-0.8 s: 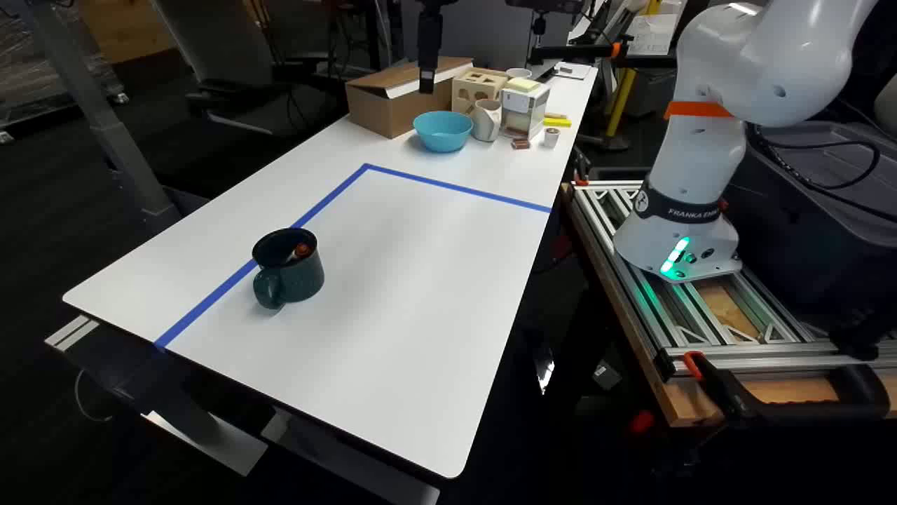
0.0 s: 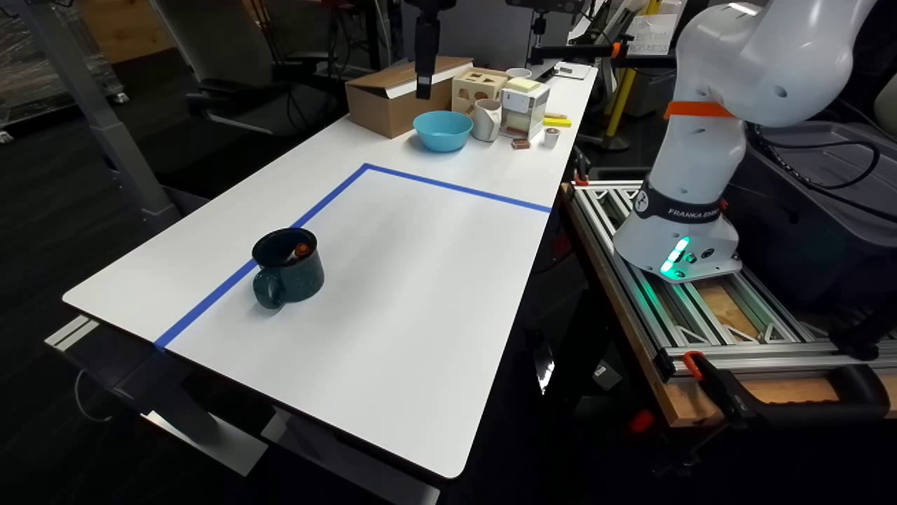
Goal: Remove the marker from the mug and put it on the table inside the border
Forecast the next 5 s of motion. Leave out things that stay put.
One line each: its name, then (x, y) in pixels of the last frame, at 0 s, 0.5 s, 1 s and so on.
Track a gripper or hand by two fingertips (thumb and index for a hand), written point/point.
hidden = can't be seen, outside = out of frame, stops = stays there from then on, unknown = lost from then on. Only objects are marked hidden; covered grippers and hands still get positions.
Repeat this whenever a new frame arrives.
marker with orange-red cap: (289, 264) (289, 264) (289, 264) (289, 264) (289, 264) (289, 264) (289, 264) (288, 264) (287, 264) (296, 229) (304, 194)
gripper: (424, 76)/(424, 97) (391, 128)/(387, 154) (356, 164)/(339, 191) (329, 183)/(302, 209) (319, 200)/(290, 228) (316, 215)/(288, 245) (312, 231)/(292, 253) (310, 235)/(294, 254) (304, 246)/(299, 253) (294, 236)/(288, 243) (308, 190)/(302, 195)

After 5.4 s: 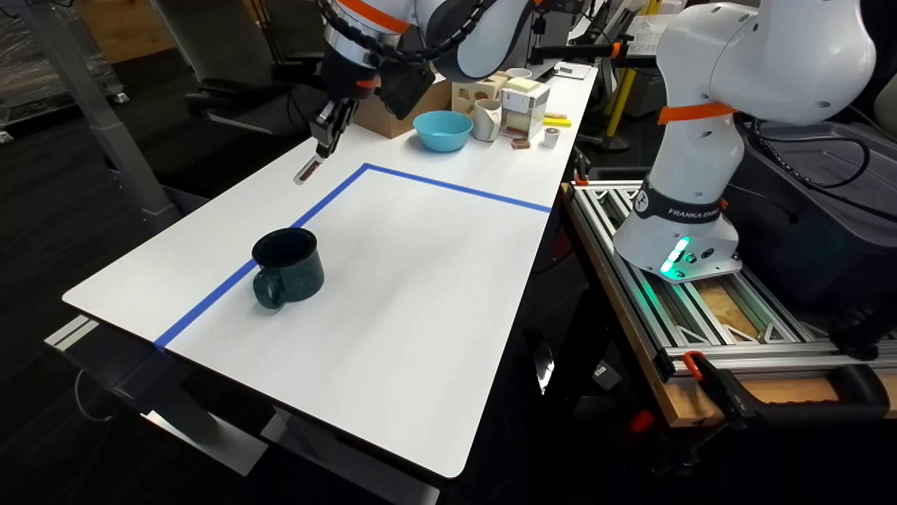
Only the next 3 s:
marker with orange-red cap: (311, 166) (342, 193) (365, 221) (375, 234) (379, 238) (384, 234) (387, 230)
human hand: outside outside outside outside outside (858, 28)/(851, 42) (865, 71)/(859, 82)
gripper: (327, 149)/(322, 154) (358, 175)/(354, 180) (381, 209)/(377, 214) (396, 232)/(392, 236) (398, 230)/(391, 240) (412, 193)/(395, 216) (425, 168)/(408, 194)

